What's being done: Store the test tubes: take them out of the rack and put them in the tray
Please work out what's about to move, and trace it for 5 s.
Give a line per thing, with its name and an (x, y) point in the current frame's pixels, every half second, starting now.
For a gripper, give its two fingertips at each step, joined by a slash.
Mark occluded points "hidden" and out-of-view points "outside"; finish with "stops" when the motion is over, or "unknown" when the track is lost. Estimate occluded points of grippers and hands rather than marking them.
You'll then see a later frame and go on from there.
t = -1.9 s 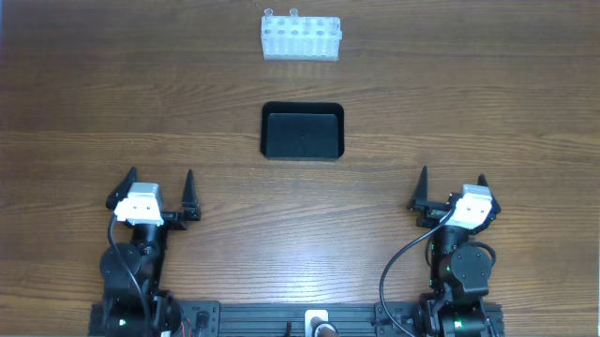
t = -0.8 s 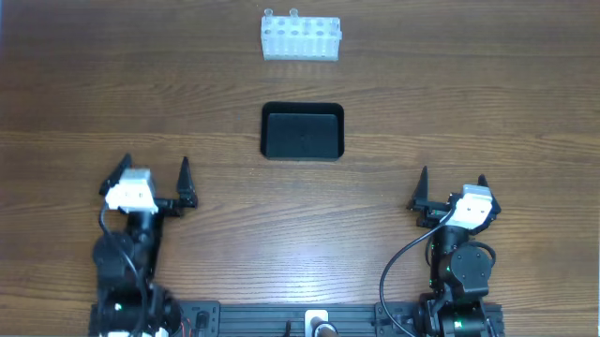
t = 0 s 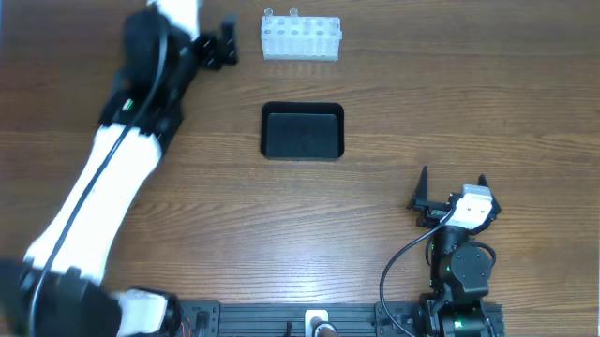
left gripper: (169, 7)/(232, 13) (217, 0)/(271, 0) (244, 2)/(283, 0) (250, 6)/(280, 3) (256, 10)/(278, 7) (260, 13)/(278, 11) (263, 14)/(276, 13) (265, 15)/(274, 14) (265, 15)/(273, 14) (265, 15)/(273, 14) outside

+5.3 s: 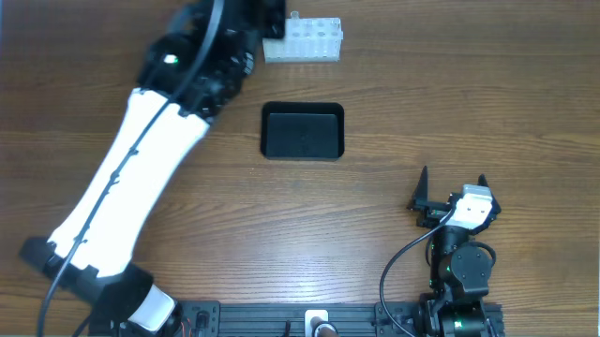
clear glass test tube: hidden (282, 106) (279, 124) (276, 135) stops
left gripper: (256, 7)/(267, 7) (278, 92)/(288, 93) (276, 110)/(285, 110) (273, 119)/(282, 120) (271, 111)/(285, 113) (270, 104)/(287, 106) (269, 91)/(290, 93) (270, 58)/(293, 59) (271, 25)/(297, 24) (274, 8)/(299, 6) (280, 13)/(300, 11)

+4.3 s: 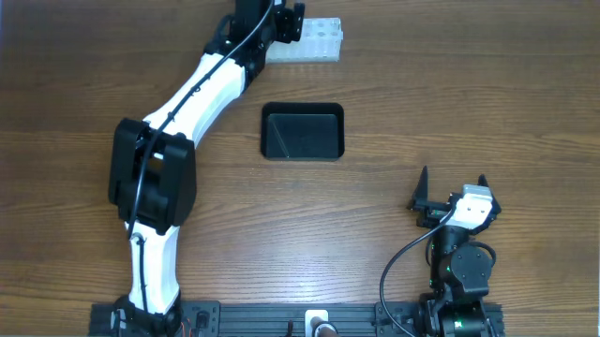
left gripper: (272, 6)/(299, 4) (278, 11)/(300, 9) (284, 16)/(301, 14) (287, 18)/(300, 16) (289, 18)/(300, 17) (290, 19)/(299, 18) (291, 20)/(299, 19) (291, 19)/(299, 18) (290, 9)/(298, 8) outside (277, 87)/(287, 87)

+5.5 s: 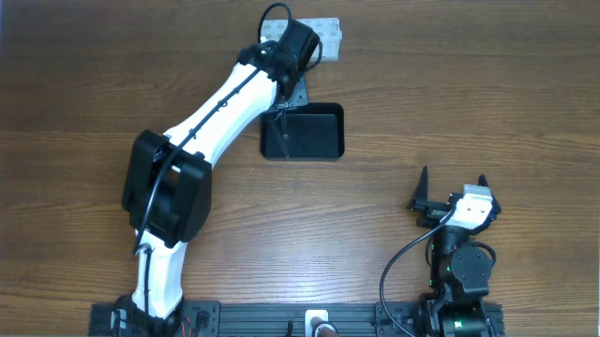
clear glass test tube: (284, 120) (284, 128) (284, 132) stops
left gripper: (278, 105)/(288, 105) (278, 113)/(288, 113) (278, 117)/(288, 117) (275, 113)/(291, 113) (269, 86)/(291, 88) (114, 4)/(187, 6) (118, 147)/(179, 150) (133, 159)/(190, 163) (142, 166)/(196, 170) stops

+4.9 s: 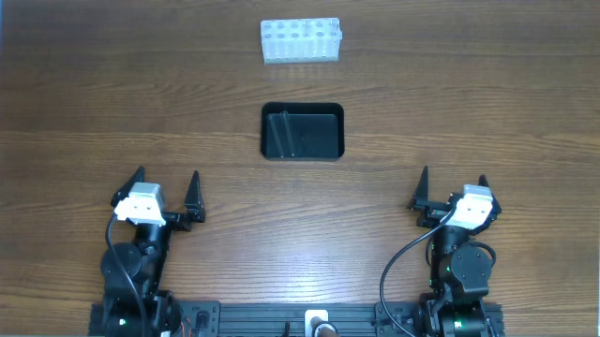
right gripper: (426, 166)/(483, 174) (429, 162)/(486, 171) (411, 124)/(470, 129) (358, 76)/(419, 74) (296, 48)/(355, 43) (281, 30)/(340, 25) (276, 23)/(335, 19) (280, 23)/(331, 21) (288, 26)/(326, 24) (296, 29)/(318, 28) (301, 30)/(313, 30)

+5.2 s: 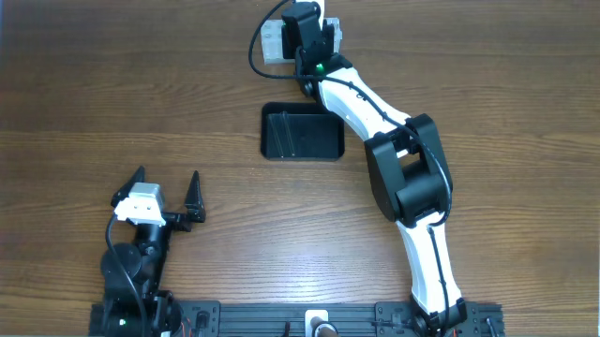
clear glass test tube: hidden hidden hidden hidden hidden hidden (311, 108) (306, 129) (305, 132) stops
right gripper: (303, 30)/(311, 30) (303, 30)/(311, 30) (302, 31)/(311, 31) (298, 31)/(307, 31) (297, 41)/(306, 41) (306, 65)/(315, 66) (309, 92)/(318, 94) (305, 113)/(314, 115) (303, 116)/(312, 118) (303, 119)/(312, 121) (297, 114)/(316, 117)

